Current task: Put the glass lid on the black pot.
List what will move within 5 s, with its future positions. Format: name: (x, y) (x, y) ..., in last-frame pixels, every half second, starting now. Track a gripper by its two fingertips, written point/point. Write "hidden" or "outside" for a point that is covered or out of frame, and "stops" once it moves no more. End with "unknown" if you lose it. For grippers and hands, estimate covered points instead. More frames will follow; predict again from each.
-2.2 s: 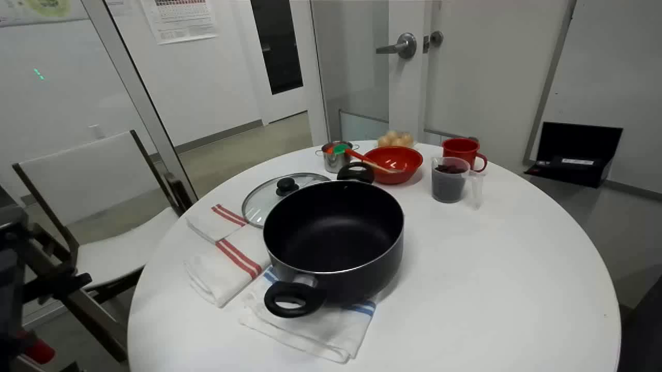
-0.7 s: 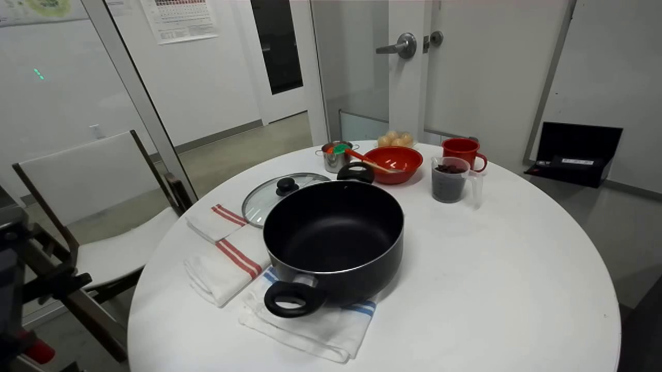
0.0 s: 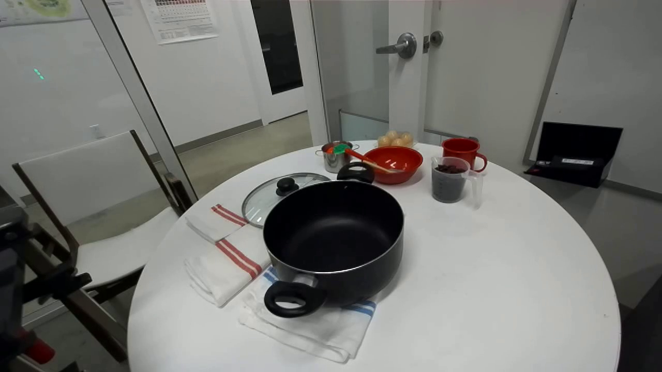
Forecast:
gripper: outside outside (178, 19)/(140, 33) (224, 74)/(184, 78) (245, 112)/(207, 112) (254, 141)/(219, 140) (265, 161)/(231, 159) (281, 171)/(249, 170) (293, 177)/(261, 176) (296, 185)/(265, 183) (297, 188)/(272, 187)

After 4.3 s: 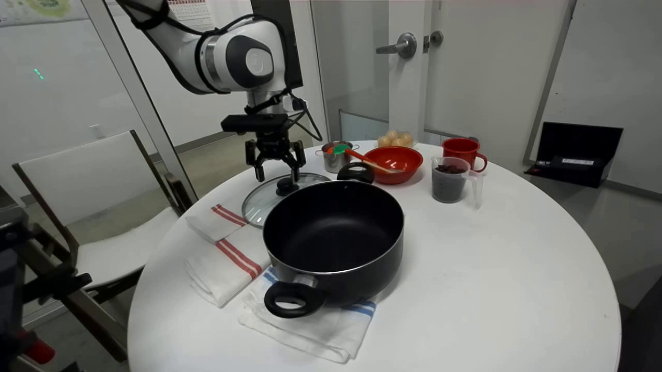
glass lid with black knob: (288, 200) (288, 200) (288, 200) (281, 190) (264, 163) (259, 130) (274, 141) (291, 154) (306, 168) (310, 188) (314, 200)
gripper: (295, 183)/(264, 181) (298, 187)/(269, 185) (295, 188)/(279, 187) (289, 180)/(272, 179) (270, 150)/(253, 150) (267, 114)/(248, 115) (286, 107)/(266, 107) (301, 128)/(281, 125) (312, 150)/(294, 144) (315, 168)/(297, 160) (319, 182)/(302, 173)

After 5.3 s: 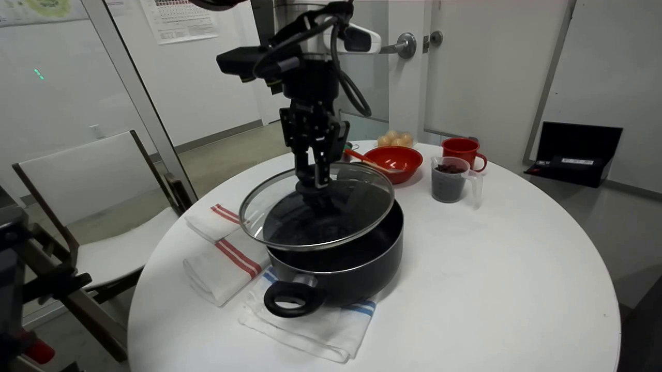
glass lid with black knob: (317, 206) (324, 208) (328, 212) (330, 217) (332, 216) (331, 218) (331, 220) stops
gripper: (321, 187)/(304, 178) (329, 191)/(312, 182) (333, 196)/(316, 187) (336, 200)/(318, 191) (337, 200)/(320, 191) (335, 201)/(318, 192) (335, 203)/(318, 193) (338, 210)/(322, 197) (337, 209)/(321, 197) (338, 211)/(319, 196) (348, 195)/(316, 175)

